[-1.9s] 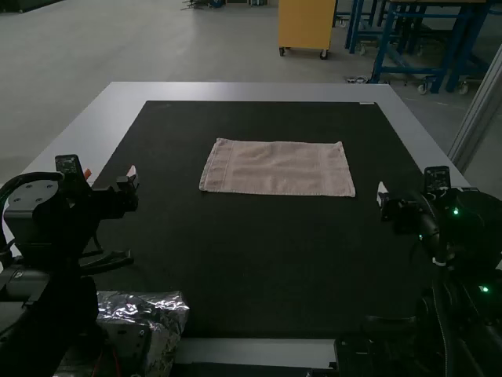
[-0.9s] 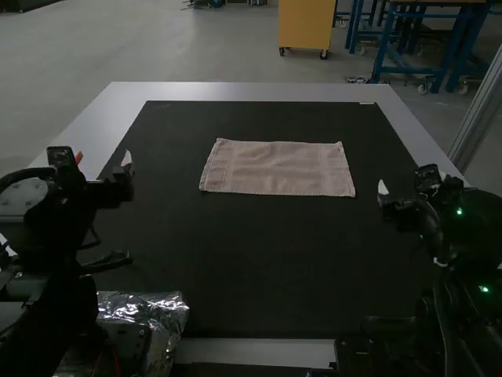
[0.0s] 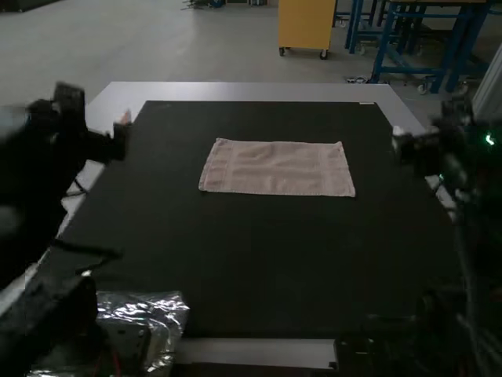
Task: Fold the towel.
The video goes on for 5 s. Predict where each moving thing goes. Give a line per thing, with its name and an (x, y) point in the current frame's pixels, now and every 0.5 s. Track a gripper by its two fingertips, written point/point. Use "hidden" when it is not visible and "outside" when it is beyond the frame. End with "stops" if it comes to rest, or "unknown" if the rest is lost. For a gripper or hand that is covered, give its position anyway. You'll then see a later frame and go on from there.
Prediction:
left gripper: (82, 109)/(129, 111) (153, 145)/(170, 152) (171, 143)/(185, 151) (188, 141)/(200, 150) (203, 139)/(212, 149) (208, 141)/(216, 151) (213, 143)/(219, 152) (216, 145)/(222, 153) (219, 147)/(222, 153) stops
right gripper: (395, 126)/(440, 123) (366, 166)/(384, 158) (354, 164)/(369, 155) (343, 162)/(355, 152) (333, 160)/(342, 149) (329, 158)/(338, 147) (326, 155)/(334, 146) (325, 155)/(333, 146) (329, 157)/(333, 150) (334, 156)/(336, 153) (335, 156)/(336, 153)

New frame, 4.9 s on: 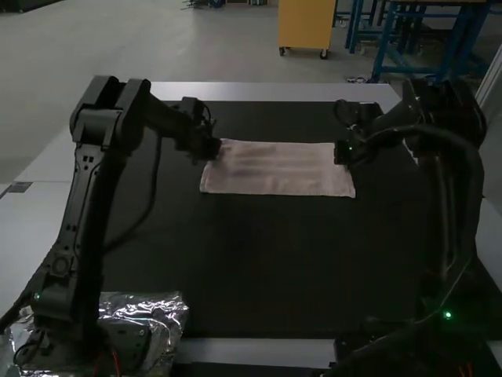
pink towel: (278, 169) (277, 170) (275, 172) (274, 175) (273, 180) (274, 186) (273, 186) (273, 186) (284, 186) (280, 186) (270, 186)
left gripper: (219, 149)/(220, 152) (214, 148)/(216, 151) (209, 148)/(210, 152) (204, 154)/(205, 157) (202, 166)/(204, 169) (203, 179)/(206, 183) (197, 165)/(206, 169) (196, 163)/(206, 167) (197, 162)/(208, 166) (201, 160)/(211, 164) (202, 159)/(212, 163)
right gripper: (334, 156)/(336, 153) (337, 156)/(339, 153) (341, 155)/(343, 152) (346, 163)/(347, 159) (347, 172)/(355, 173) (343, 181)/(365, 189) (340, 177)/(363, 185) (339, 183)/(356, 188) (356, 184)/(361, 187) (331, 174)/(333, 177) (298, 167)/(300, 170)

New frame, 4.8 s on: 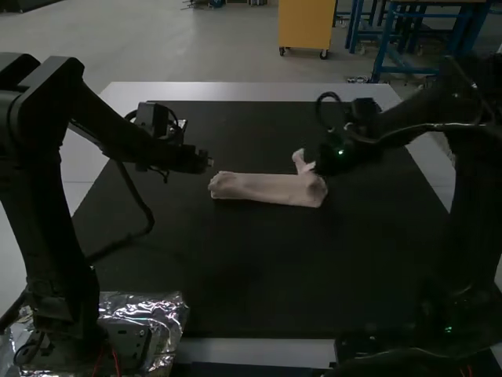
pink towel: (275, 186) (264, 186) (254, 186) (247, 185) stops
left gripper: (204, 159)/(213, 163) (199, 158)/(209, 163) (195, 158)/(204, 163) (185, 157)/(194, 162) (183, 156)/(192, 161) (183, 150)/(193, 155) (180, 141)/(191, 147) (175, 126)/(188, 131) (161, 84)/(176, 87) (138, 65)/(162, 69) (104, 84)/(143, 91)
right gripper: (309, 167)/(311, 170) (281, 168)/(283, 170) (252, 168)/(255, 170) (222, 164)/(235, 169) (227, 154)/(244, 156) (234, 157)/(248, 158) (226, 172)/(238, 172) (234, 164)/(245, 165) (305, 62)/(323, 74) (359, 22)/(389, 36) (389, 74)/(435, 80)

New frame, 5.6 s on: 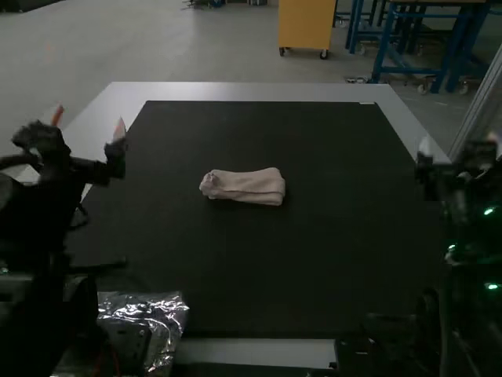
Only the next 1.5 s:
left gripper: (62, 106)/(121, 118) (86, 156)/(135, 157) (90, 167)/(137, 167) (90, 167)/(137, 167)
right gripper: (426, 137)/(490, 132) (415, 174)/(465, 175) (403, 179)/(452, 180) (391, 181)/(441, 181)

